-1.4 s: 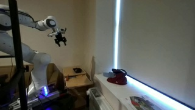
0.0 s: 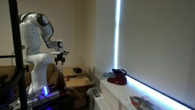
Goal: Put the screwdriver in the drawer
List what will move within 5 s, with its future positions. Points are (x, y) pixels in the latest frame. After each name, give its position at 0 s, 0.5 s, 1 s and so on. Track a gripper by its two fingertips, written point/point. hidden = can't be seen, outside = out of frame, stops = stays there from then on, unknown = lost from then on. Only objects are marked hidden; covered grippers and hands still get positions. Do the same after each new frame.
orange-handled screwdriver: (67, 79) (67, 79) (67, 79) (67, 79) (67, 79) (68, 79) (69, 79) (70, 78) (74, 77) (77, 78) (78, 80)
gripper: (62, 65)/(57, 65) (64, 69)/(59, 69) (66, 75)/(61, 75) (68, 76)/(64, 76) (69, 79)/(65, 79) (68, 79)/(65, 79) (67, 80)/(66, 80) (70, 80)/(69, 79) (78, 76)/(78, 75) (78, 81)/(79, 80) (79, 84)/(80, 83)

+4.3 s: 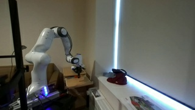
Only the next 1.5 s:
orange-handled screwdriver: (77, 77) (77, 79) (78, 81) (78, 82)
gripper: (79, 78)/(79, 77) (79, 84)/(80, 83) (79, 84)/(80, 83) (77, 84)/(77, 82)

